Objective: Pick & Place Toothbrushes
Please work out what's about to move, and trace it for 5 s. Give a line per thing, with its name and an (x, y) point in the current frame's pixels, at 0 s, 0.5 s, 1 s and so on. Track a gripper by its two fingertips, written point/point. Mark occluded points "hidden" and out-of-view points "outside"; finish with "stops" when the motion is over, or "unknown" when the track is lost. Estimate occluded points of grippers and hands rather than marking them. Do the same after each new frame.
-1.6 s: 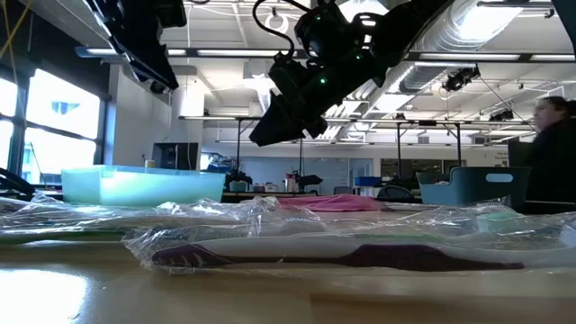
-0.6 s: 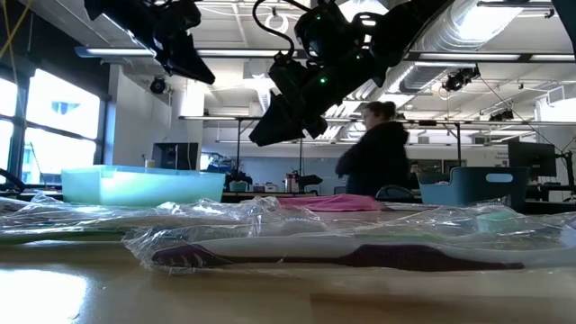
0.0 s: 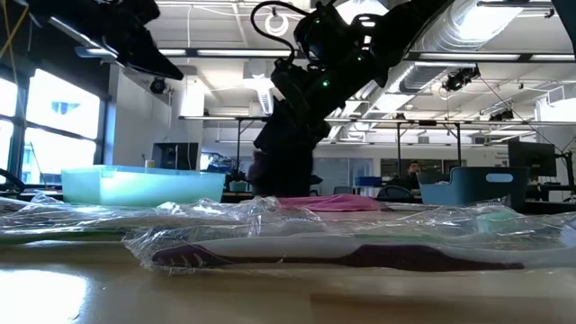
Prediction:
robot's left gripper: (183, 78)/(182, 76) (164, 55)/(163, 50) (167, 80)/(166, 76) (167, 91)/(166, 87) (167, 91)/(166, 87) (167, 92)/(166, 87) (166, 93)/(165, 89) (165, 95)/(164, 90) (165, 95)/(164, 91) (165, 96)/(164, 91) (163, 100)/(162, 95)
robot's right gripper: (258, 142)/(264, 147) (258, 142)/(265, 147) (259, 143)/(266, 148) (333, 156)/(340, 156) (379, 171)/(385, 167) (430, 172)/(434, 167) (405, 184)/(410, 182) (397, 203)/(403, 202) (391, 211)/(396, 209) (394, 215)/(397, 213) (396, 215)/(396, 214)

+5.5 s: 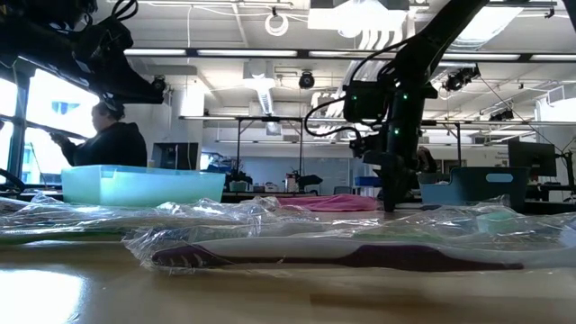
wrapped purple and white toothbrush: (423, 210) (428, 171) (432, 133) (462, 100) (512, 80) (545, 63) hidden hidden hidden hidden hidden
robot's right gripper: (395, 214)/(396, 213) (387, 178)/(387, 178) (380, 118)/(381, 119) (404, 92)/(405, 93) (441, 82)/(442, 83) (515, 74)/(516, 75) outside outside outside outside outside

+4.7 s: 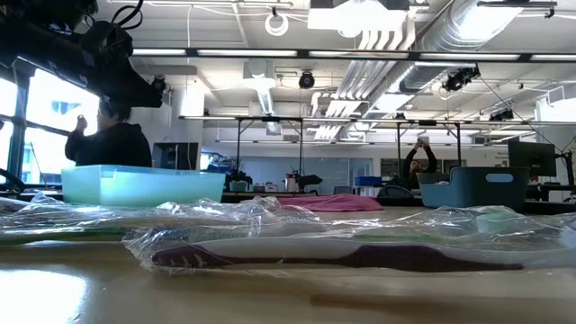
robot's left gripper: (160, 104)/(160, 99) (160, 105)/(160, 99) (160, 104)/(160, 99) (151, 118)/(151, 113) (144, 144)/(144, 140) (149, 148)/(149, 143) (149, 148)/(149, 144) (150, 145)/(150, 141) (152, 143)/(152, 139) (152, 143)/(152, 139) (155, 139)/(155, 135)
robot's right gripper: outside outside (528, 59)/(528, 69) (381, 52)/(387, 58) (320, 90)/(325, 96) (289, 125)/(295, 130) (257, 118)/(263, 126) (254, 114)/(260, 122) (254, 114)/(259, 122) (250, 100)/(257, 109) (258, 101)/(268, 108)

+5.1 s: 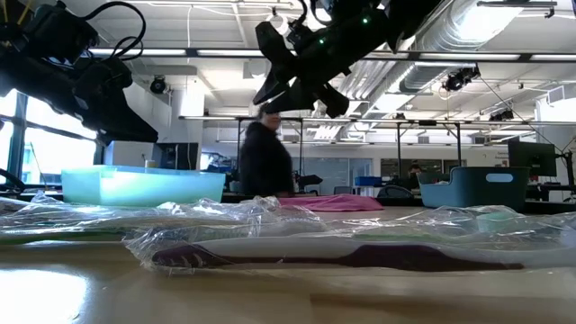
robot's right gripper: (259, 101)/(268, 108) (264, 129)/(274, 134) (270, 157)/(280, 162) (223, 106)/(230, 112) (233, 129)/(236, 131) (251, 156)/(254, 157) (250, 152)/(253, 153) (239, 151)/(252, 156) (243, 182)/(254, 185) (242, 204)/(253, 207) (243, 205)/(247, 206)

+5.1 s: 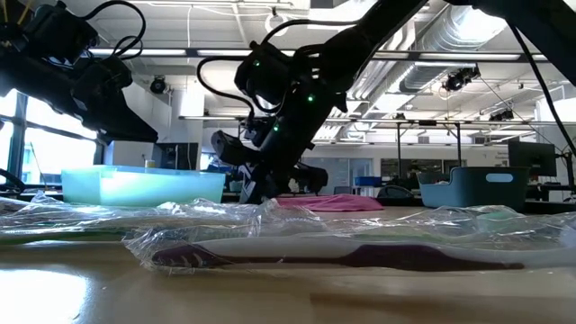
wrapped blue and white toothbrush: (249, 212) (245, 193) (293, 174) (313, 184) (328, 201) (329, 206) (329, 207) (327, 208) (325, 209) (324, 209) (327, 196)
robot's right gripper: (244, 205)/(245, 205) (250, 182)/(250, 182) (309, 162)/(309, 162) (345, 177)/(345, 177) (333, 175)/(337, 175) (308, 177)/(315, 176) (315, 204)/(323, 204) (315, 214)/(321, 213) (316, 213)/(318, 213) (317, 214)/(318, 214) (319, 208)/(320, 208)

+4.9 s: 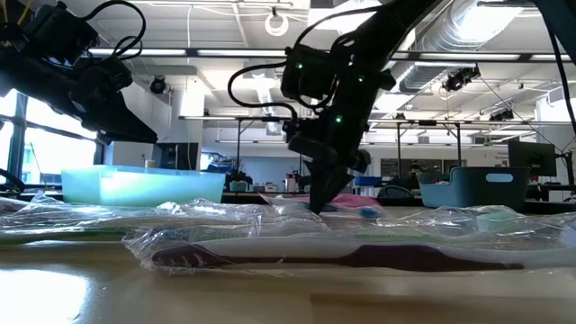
wrapped blue and white toothbrush: (324, 209) (341, 143) (363, 114) (369, 124) (393, 116) (422, 118) (440, 147) (443, 168) (443, 181) stops
robot's right gripper: (318, 212)/(318, 212) (329, 144)/(329, 144) (349, 110)/(350, 110) (356, 124)/(356, 124) (397, 125)/(398, 125) (422, 110)/(423, 110) (441, 152)/(442, 152) (443, 169)/(446, 168) (441, 171)/(452, 168) (432, 170)/(439, 169) (367, 145)/(372, 150)

